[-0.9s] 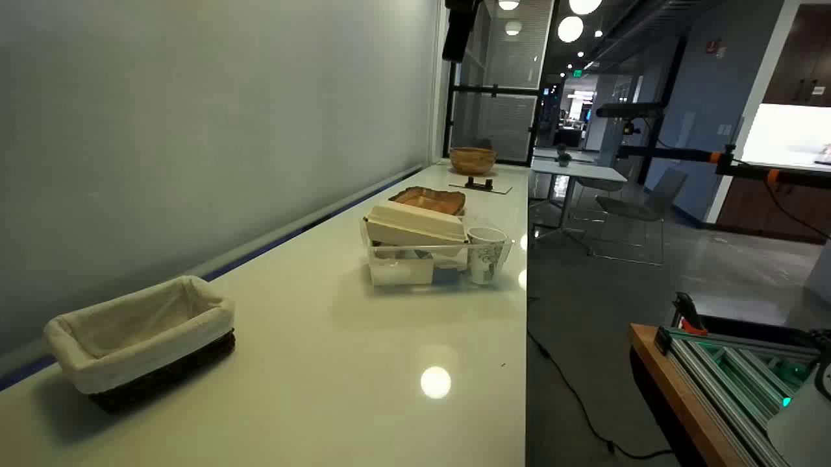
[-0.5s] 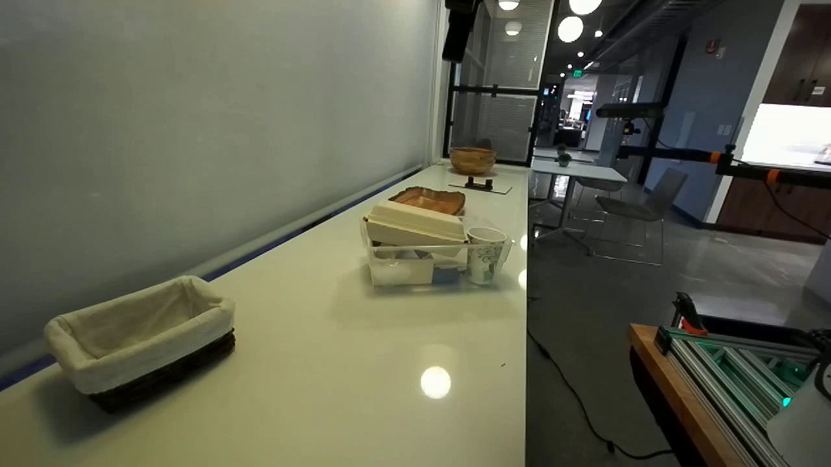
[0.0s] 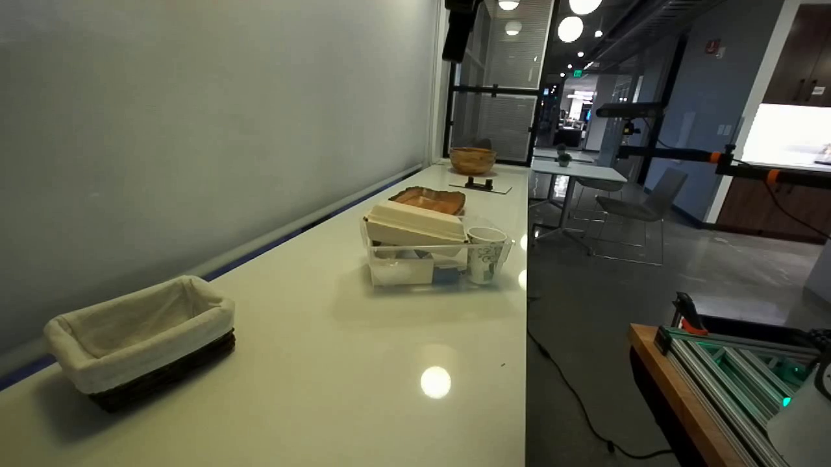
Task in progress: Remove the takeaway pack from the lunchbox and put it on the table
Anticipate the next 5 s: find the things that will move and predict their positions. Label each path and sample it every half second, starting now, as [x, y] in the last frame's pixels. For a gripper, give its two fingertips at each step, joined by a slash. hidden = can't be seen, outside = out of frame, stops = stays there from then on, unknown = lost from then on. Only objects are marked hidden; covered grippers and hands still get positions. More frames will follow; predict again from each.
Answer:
gripper: [452, 62]/[459, 18] [457, 108]/[453, 100] [455, 135]/[444, 152] [434, 155]/[417, 181] [407, 178]/[388, 207] [405, 175]/[386, 204] [397, 181]/[378, 215] [383, 200]/[369, 230] [376, 206]/[368, 226] [371, 202]/[364, 224] [379, 210]/[374, 227]

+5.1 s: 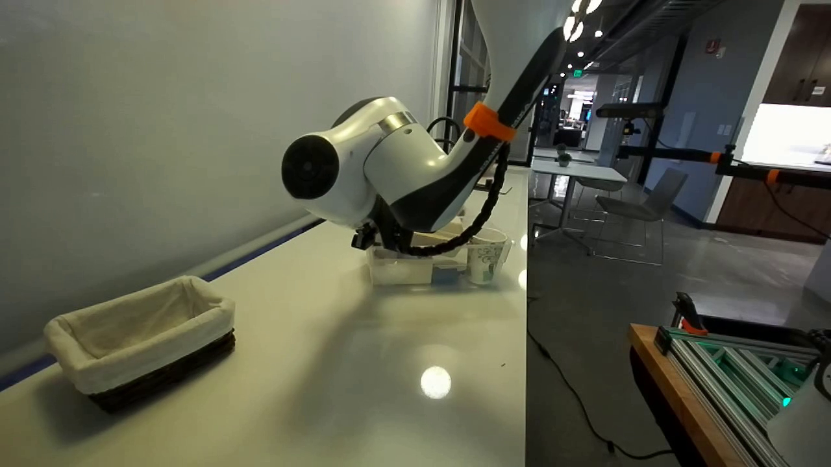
beige takeaway pack: [415, 226] [415, 226] [412, 212] hidden hidden hidden hidden hidden hidden [279, 274] [279, 274]
gripper: [380, 211]/[375, 228] [378, 223]/[377, 225] [378, 211]/[378, 212] [330, 167]/[330, 168] [283, 199]/[283, 201] [280, 193]/[280, 195] [249, 193]/[249, 195] [258, 222]/[258, 224] [260, 233]/[262, 246] [231, 218]/[236, 263] [261, 170]/[255, 229]

